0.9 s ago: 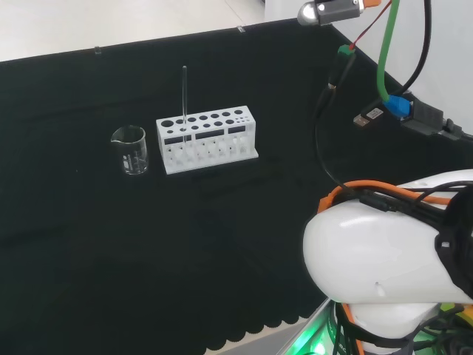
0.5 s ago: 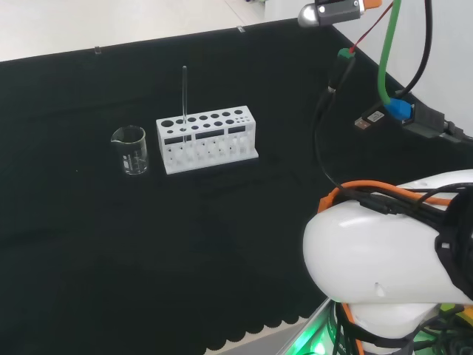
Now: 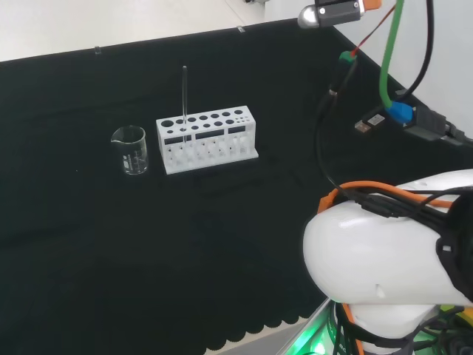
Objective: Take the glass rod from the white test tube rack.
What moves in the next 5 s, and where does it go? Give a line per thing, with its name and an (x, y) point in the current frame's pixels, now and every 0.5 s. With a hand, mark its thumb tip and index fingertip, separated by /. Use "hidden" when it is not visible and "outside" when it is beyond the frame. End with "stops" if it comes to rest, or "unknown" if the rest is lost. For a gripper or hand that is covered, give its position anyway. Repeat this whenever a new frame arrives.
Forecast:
white and black robot hand: outside outside outside (211, 14)/(212, 0) (208, 20)/(209, 0) (201, 31)/(202, 2) (191, 39)/(191, 7) (185, 50)/(183, 18) (183, 63)/(180, 33) (180, 75)/(176, 48) (180, 83)/(176, 58)

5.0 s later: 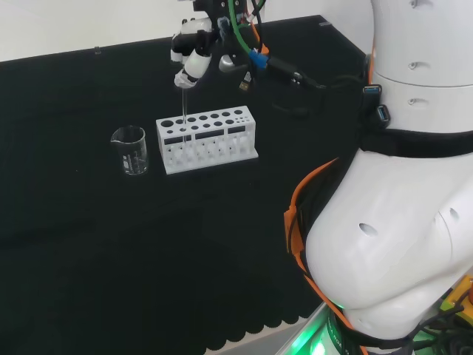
clear glass rod: (186, 114) (186, 114) (186, 114) (186, 114) (186, 114) (186, 114) (186, 114) (186, 114) (183, 106) (183, 100) (182, 92)
white and black robot hand: (180, 83)/(176, 58) (180, 88)/(176, 66) (183, 87)/(181, 68) (184, 87)/(182, 69) (182, 89)/(180, 72) (182, 89)/(180, 74) (186, 91)/(180, 79) (186, 90)/(180, 80) (183, 81)/(177, 71) (181, 75)/(176, 65) (180, 68)/(174, 57)

